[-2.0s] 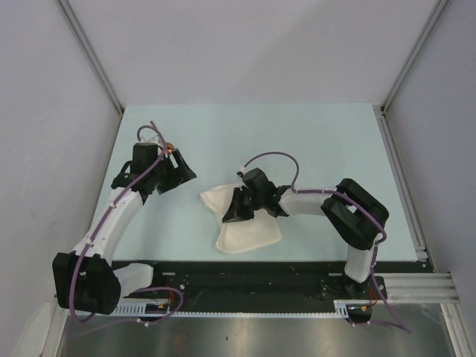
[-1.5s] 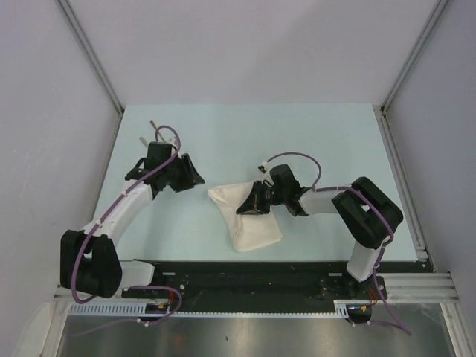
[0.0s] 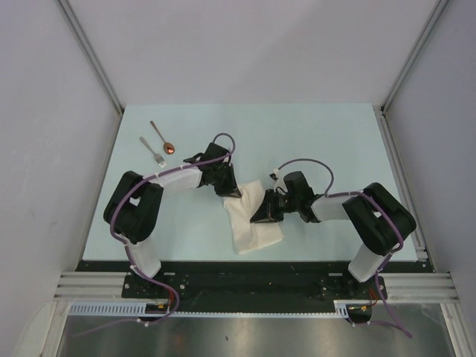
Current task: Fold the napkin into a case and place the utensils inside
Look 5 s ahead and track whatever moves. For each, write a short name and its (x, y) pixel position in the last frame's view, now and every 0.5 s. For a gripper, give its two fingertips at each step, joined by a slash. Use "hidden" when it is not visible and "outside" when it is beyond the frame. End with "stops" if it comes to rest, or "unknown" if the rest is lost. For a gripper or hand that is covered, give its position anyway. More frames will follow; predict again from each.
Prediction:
robot's left gripper: (240, 196)/(240, 196) (242, 197)/(242, 197) (242, 195)/(242, 195) (239, 191)/(245, 189) (237, 169)/(239, 170) (236, 181)/(237, 181) (239, 189)/(239, 189) (241, 188)/(241, 188) (241, 185)/(241, 185) (234, 181)/(235, 181) (240, 196)/(240, 196)
robot's right gripper: (251, 221)/(251, 221) (246, 230)/(253, 232) (248, 229)/(249, 229) (251, 229)/(253, 229) (254, 226)/(254, 226) (254, 227)/(254, 227) (249, 230)/(249, 230) (251, 230)/(252, 230) (255, 229)/(261, 229) (249, 229)/(254, 228) (241, 233)/(242, 233)

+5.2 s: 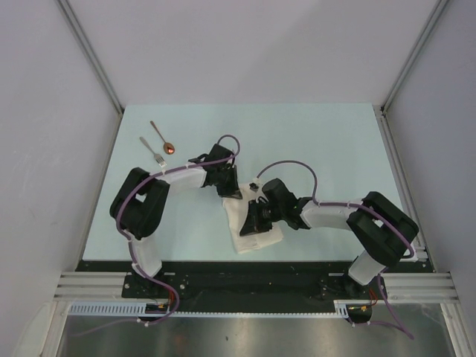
robot's left gripper: (241, 197)/(241, 197) (241, 193)/(241, 193) (240, 191)/(240, 191) (241, 191)/(241, 191) (241, 185)/(242, 185) (243, 188)/(243, 188) (246, 186)/(246, 186) (240, 184)/(250, 181) (273, 218)/(288, 222) (270, 229)/(282, 233) (274, 233)/(280, 235)
robot's right gripper: (240, 234)/(241, 234) (243, 244)/(243, 244) (230, 232)/(231, 232) (238, 246)/(238, 246) (251, 237)/(253, 237) (251, 241)/(252, 241) (250, 243)/(252, 243) (257, 219)/(271, 221) (320, 205)/(337, 219) (320, 206)/(337, 220) (311, 210)/(329, 222)

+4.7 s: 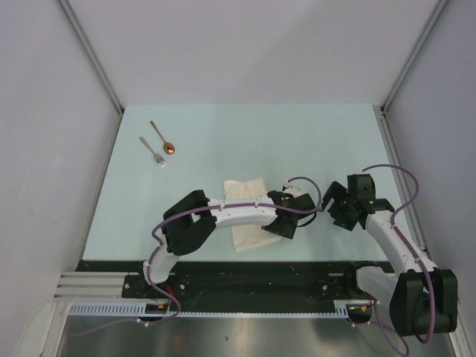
white cloth napkin: (252, 213) (250, 215) (248, 216) (247, 216) (247, 216) (245, 217) (243, 217) (238, 218) (234, 218) stops
robot's left gripper: (271, 230)/(285, 234) (274, 234)/(276, 235) (268, 235)/(268, 235) (266, 236)/(267, 236) (266, 238)/(266, 238) (266, 238)/(266, 238) (256, 237)/(256, 237) (245, 238)/(245, 238) (236, 239)/(236, 239) (233, 238)/(234, 238) (214, 235)/(234, 235)
robot's right gripper: (315, 209)/(333, 222) (302, 207)/(319, 218) (273, 204)/(288, 212) (257, 197)/(269, 204) (264, 195)/(265, 195) (263, 192)/(263, 192) (257, 190)/(257, 190) (245, 189)/(245, 189) (233, 191)/(233, 191) (231, 192)/(231, 192) (228, 193)/(228, 193)

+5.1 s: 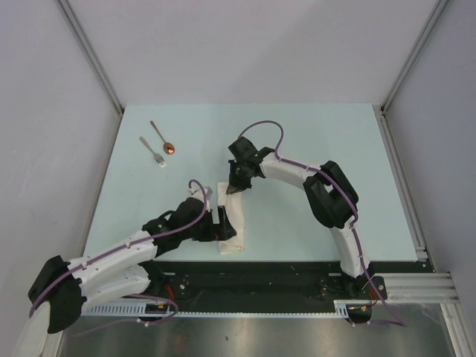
robot's left gripper: (214, 233)/(234, 231) (222, 223)/(229, 222) (226, 222)/(226, 222) (226, 222)/(226, 222) (227, 225)/(227, 225) (226, 226)/(226, 226) (228, 230)/(228, 230) (228, 231)/(228, 231) (225, 232)/(228, 231) (205, 219)/(208, 217) (201, 213)/(204, 211)
robot's right gripper: (228, 193)/(228, 193) (228, 193)/(228, 193) (222, 191)/(236, 192) (229, 195)/(246, 197) (229, 186)/(244, 191) (230, 185)/(234, 187) (219, 188)/(224, 190) (216, 192)/(225, 193) (215, 195)/(225, 194) (217, 196)/(228, 194) (215, 193)/(223, 191)

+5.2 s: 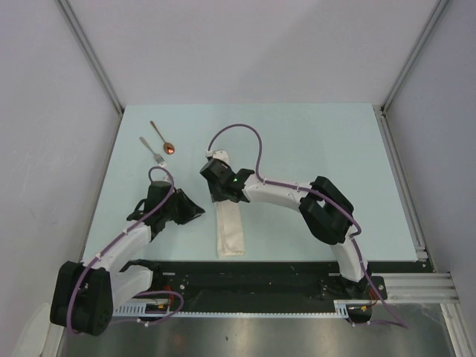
robot's left gripper: (201, 213)/(203, 211) (195, 203)/(198, 201) (193, 204)/(197, 200) (195, 201)/(200, 197) (202, 196)/(206, 193) (222, 213)/(222, 213) (223, 216)/(225, 215) (218, 185)/(228, 179) (221, 193)/(230, 187) (226, 193)/(229, 191) (228, 188)/(228, 188)
robot's right gripper: (215, 196)/(223, 193) (216, 200)/(222, 198) (220, 200)/(224, 199) (222, 200)/(222, 200) (225, 199)/(225, 199) (227, 197)/(227, 197) (231, 198)/(231, 198) (230, 200)/(230, 200) (230, 199)/(230, 199) (230, 199)/(230, 199) (231, 198)/(238, 197)

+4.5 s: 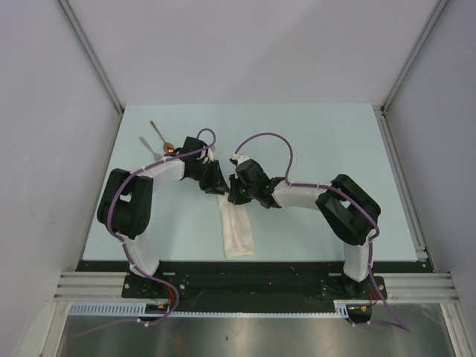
robot's left gripper: (226, 193)/(229, 191) (228, 188)/(228, 188) (226, 188)/(226, 188) (224, 188)/(230, 184) (226, 187)/(226, 187) (225, 188)/(225, 188) (225, 184)/(225, 184) (224, 185)/(224, 185) (223, 188)/(223, 188) (217, 190)/(220, 184) (206, 187)/(207, 186)
robot's right gripper: (230, 199)/(230, 199) (231, 198)/(238, 197) (230, 195)/(233, 194) (228, 192)/(228, 192) (226, 192)/(226, 192) (226, 190)/(233, 188) (221, 193)/(230, 189) (223, 193)/(228, 190) (227, 191)/(227, 191) stops

